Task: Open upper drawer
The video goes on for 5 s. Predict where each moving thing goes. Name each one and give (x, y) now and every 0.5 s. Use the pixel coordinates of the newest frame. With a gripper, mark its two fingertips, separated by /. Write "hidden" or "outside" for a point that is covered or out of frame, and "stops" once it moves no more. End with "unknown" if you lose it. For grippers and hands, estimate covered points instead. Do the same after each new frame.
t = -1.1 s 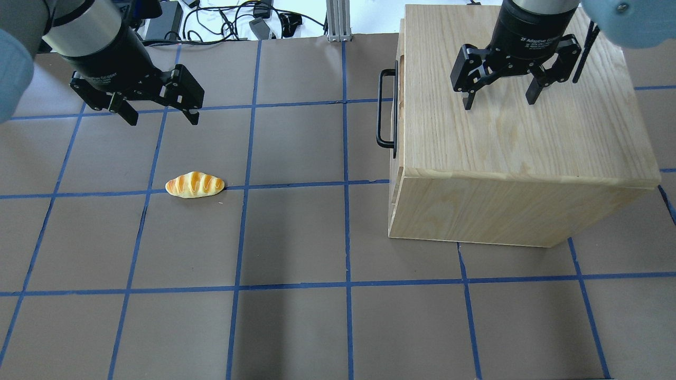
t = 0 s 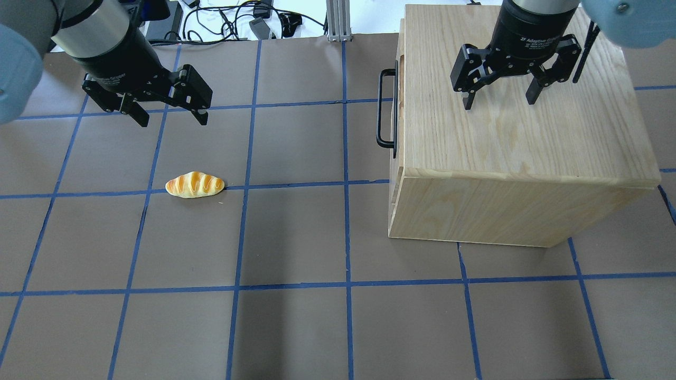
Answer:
wooden drawer with black handle: (471, 109) (471, 109) (471, 109) (471, 109) (471, 109) (471, 109) (471, 109) (470, 109) (467, 109) (456, 109) (445, 109)
robot's left gripper: (149, 122)/(204, 120) (169, 126)/(221, 121) (234, 117)/(280, 106) (293, 117)/(336, 100) (334, 116)/(374, 93) (346, 125)/(386, 101) (348, 128)/(388, 106) (346, 131)/(386, 111) (338, 133)/(379, 119) (335, 132)/(378, 121) (320, 126)/(362, 117)

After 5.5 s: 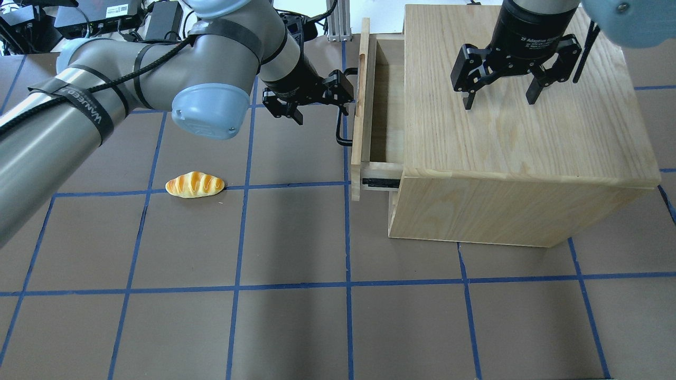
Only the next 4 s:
wooden drawer with black handle: (433, 109) (415, 109) (398, 109) (381, 109) (374, 109) stops
robot's left gripper: (298, 120)/(339, 111) (279, 120)/(320, 114) (265, 119)/(307, 113) (252, 118)/(293, 112) (249, 118)/(291, 111) (227, 118)/(270, 113) (170, 122)/(222, 119) (154, 119)/(209, 117) (151, 118)/(207, 116)

